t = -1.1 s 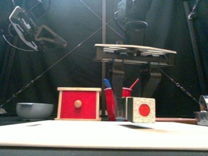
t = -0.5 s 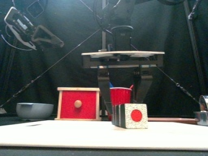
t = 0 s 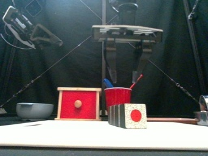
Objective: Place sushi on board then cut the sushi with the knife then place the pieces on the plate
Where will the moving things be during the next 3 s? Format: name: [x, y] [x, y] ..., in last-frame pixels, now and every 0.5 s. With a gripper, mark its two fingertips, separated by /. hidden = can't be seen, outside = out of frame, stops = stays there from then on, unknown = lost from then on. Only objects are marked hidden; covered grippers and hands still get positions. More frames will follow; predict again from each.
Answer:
robot's left gripper: [55, 44]/[55, 44] [55, 42]/[55, 42] [56, 42]/[56, 42] [59, 47]/[59, 47] [60, 49]/[60, 48] [58, 50]/[58, 50] [58, 50]/[58, 50]
robot's right gripper: [108, 76]/[132, 77] [121, 39]/[135, 45] [135, 54]/[142, 61] [136, 67]/[140, 78] [130, 71]/[134, 82] [131, 73]/[136, 85] [132, 77]/[136, 89]

